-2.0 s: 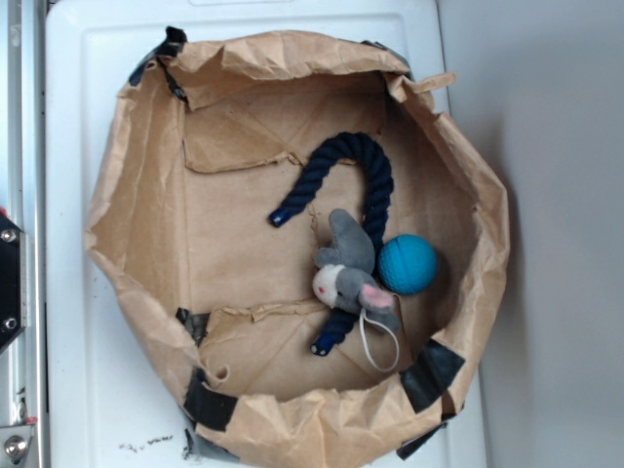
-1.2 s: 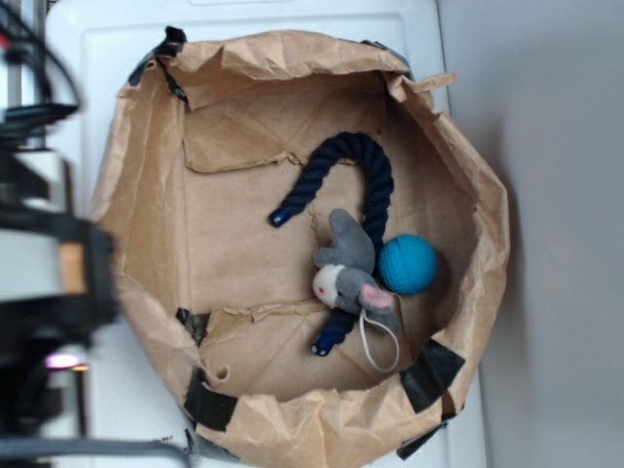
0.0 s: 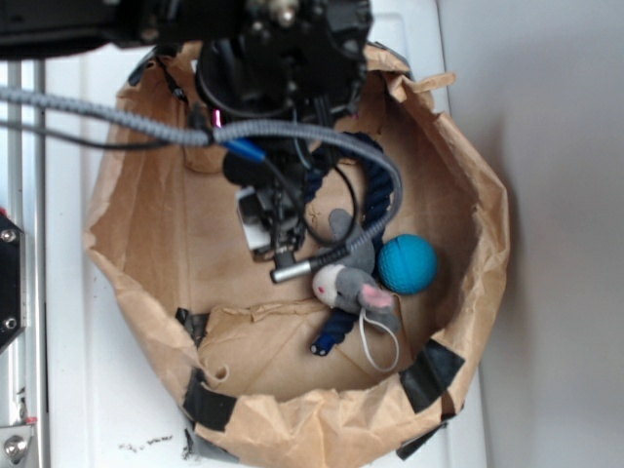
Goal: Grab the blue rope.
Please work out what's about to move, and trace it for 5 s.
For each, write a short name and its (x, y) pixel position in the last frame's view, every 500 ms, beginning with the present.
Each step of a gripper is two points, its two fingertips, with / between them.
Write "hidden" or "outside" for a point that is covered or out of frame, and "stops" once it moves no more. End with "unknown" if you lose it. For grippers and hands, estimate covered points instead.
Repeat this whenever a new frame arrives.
gray plush bunny: (352, 274) (352, 274) (352, 274) (352, 274) (352, 274) (363, 268) (374, 276) (368, 279) (359, 276) (351, 261) (348, 258)
light blue ball: (407, 264) (407, 264) (407, 264) (407, 264) (407, 264) (408, 266) (416, 274) (409, 275) (405, 273) (403, 268) (403, 265)
black robot gripper: (287, 267)/(271, 255) (307, 278)/(292, 268) (326, 288)/(313, 281) (341, 296)/(327, 289) (334, 268)/(320, 261) (351, 250)/(336, 246) (381, 251)/(364, 246) (373, 252)/(358, 247) (362, 252)/(348, 246) (356, 248)/(348, 241) (356, 249)/(348, 240)

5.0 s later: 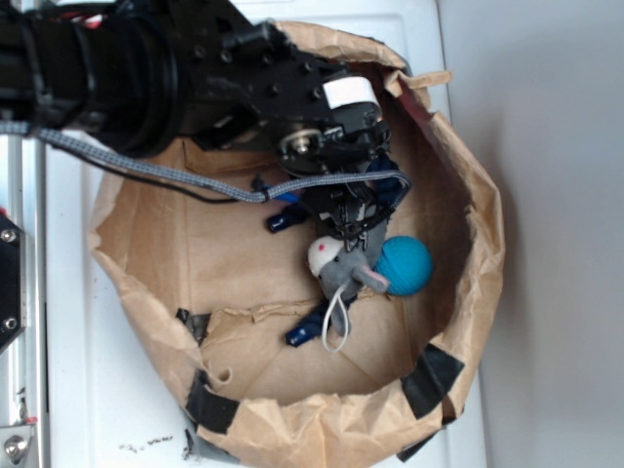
gray plush bunny: (348, 258) (342, 265) (333, 270) (344, 277) (355, 285) (352, 283) (341, 280) (317, 276) (286, 269) (254, 261) (248, 259)
black robot gripper: (356, 249)/(348, 240) (349, 242)/(337, 233) (337, 231)/(323, 225) (351, 242)/(334, 237) (364, 253)/(346, 249) (361, 253)/(345, 249) (353, 253)/(337, 246) (332, 244)/(317, 237) (310, 227)/(296, 222) (288, 209)/(274, 207) (306, 239)/(290, 237)

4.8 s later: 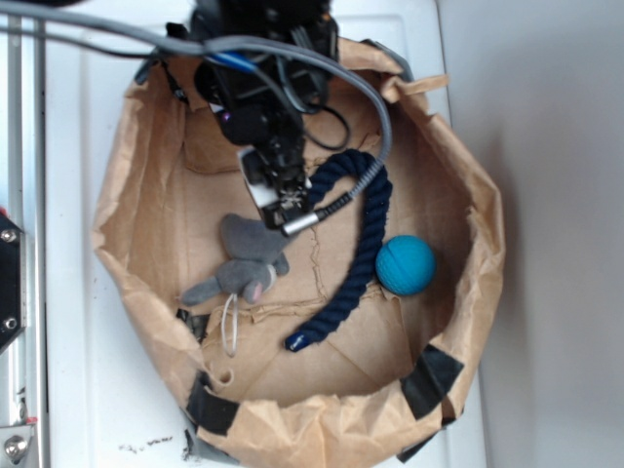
black robot gripper: (297, 225)/(282, 223) (319, 261)/(302, 258) (333, 290)/(315, 287) (345, 347)/(325, 341) (353, 360)/(332, 352) (360, 372)/(342, 363) (378, 377)/(360, 368) (395, 372)/(378, 365) (387, 378)/(373, 370) (371, 373)/(361, 360) (361, 362)/(352, 344)

